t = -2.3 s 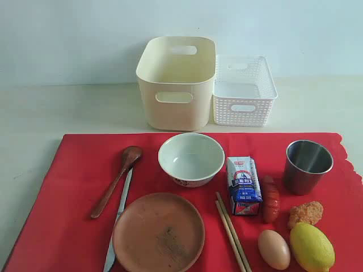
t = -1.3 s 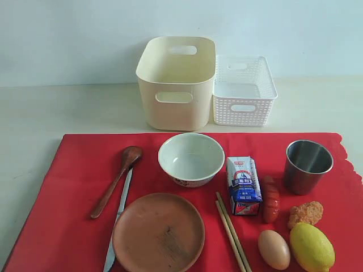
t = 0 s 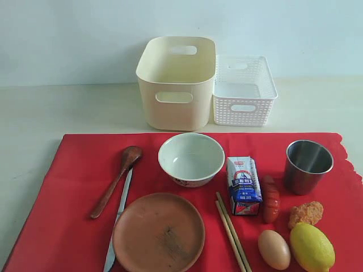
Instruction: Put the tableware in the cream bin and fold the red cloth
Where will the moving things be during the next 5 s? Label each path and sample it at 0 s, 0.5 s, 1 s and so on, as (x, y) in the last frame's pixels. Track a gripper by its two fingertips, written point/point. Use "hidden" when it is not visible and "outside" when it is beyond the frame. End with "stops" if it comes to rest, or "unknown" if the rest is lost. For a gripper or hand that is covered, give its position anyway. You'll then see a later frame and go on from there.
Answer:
robot's right gripper: outside outside outside outside outside outside outside (332, 155)/(354, 151) (311, 185)/(335, 172) (289, 221)/(321, 201) (282, 245)/(315, 227)

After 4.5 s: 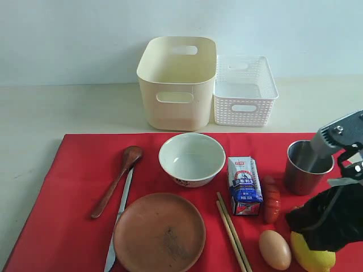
yellow lemon: (313, 248) (313, 248) (314, 249) (315, 250) (317, 249) (316, 202) (319, 163) (298, 119) (270, 74) (255, 62) (243, 58)
robot's right gripper: (289, 221)/(321, 201) (282, 245)/(315, 227) (293, 237)/(329, 222) (295, 258)/(330, 241) (298, 264)/(329, 249) (303, 214)/(336, 199) (301, 178)/(335, 164) (307, 144)/(342, 131) (257, 81)/(289, 70) (249, 70)/(276, 64) (230, 62)/(254, 57)

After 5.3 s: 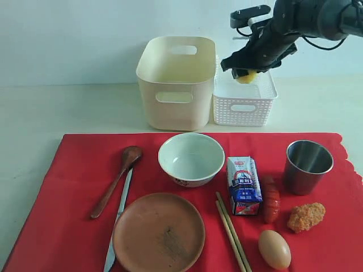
yellow lemon: (246, 71) (244, 95) (243, 97) stops
robot's right gripper: (233, 75)/(255, 70) (235, 101)/(255, 94) (234, 99)/(256, 91) (240, 75)/(265, 68) (255, 60)/(282, 53) (276, 77)/(306, 69) (308, 103)/(343, 93) (288, 130)/(322, 114) (255, 207)/(282, 181) (255, 244)/(280, 219) (256, 259)/(283, 236)

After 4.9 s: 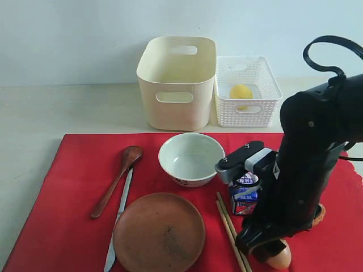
brown egg: (275, 249) (274, 250) (266, 241) (271, 193) (276, 144) (281, 95) (267, 86) (253, 79) (242, 86) (240, 100) (238, 106)
robot's right gripper: (256, 256)/(282, 233) (253, 261)/(280, 240) (249, 249)/(271, 233) (247, 200)/(270, 184) (253, 145)/(277, 130) (263, 93)/(289, 85) (245, 83)/(267, 78) (242, 75)/(261, 71) (230, 89)/(248, 85) (229, 101)/(246, 96) (228, 99)/(246, 95)

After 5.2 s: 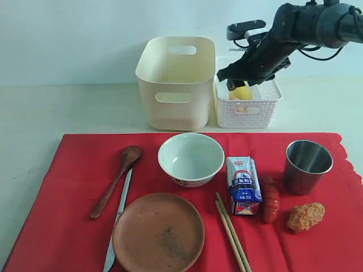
robot's right gripper: (228, 89)/(248, 85) (243, 67)/(265, 62) (263, 66)/(289, 60) (291, 91)/(321, 84) (308, 113)/(340, 103) (280, 171)/(300, 141) (293, 263)/(296, 219) outside/(292, 258) outside/(286, 262) outside/(283, 269) outside

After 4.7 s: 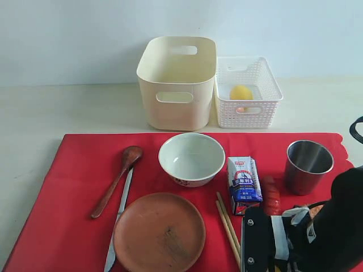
orange cheese wedge: hidden (267, 223) (272, 177) (282, 99) (268, 76) (258, 83) (257, 94) (258, 102) (258, 104) (258, 104) hidden
robot's right gripper: outside outside/(277, 256) (264, 185)/(277, 154) (281, 93)/(307, 82) (255, 75)/(275, 70) (245, 79)/(262, 73) (243, 95)/(260, 88) (240, 93)/(268, 82) (266, 81)/(295, 71) (279, 107)/(311, 98) (235, 158)/(262, 141)

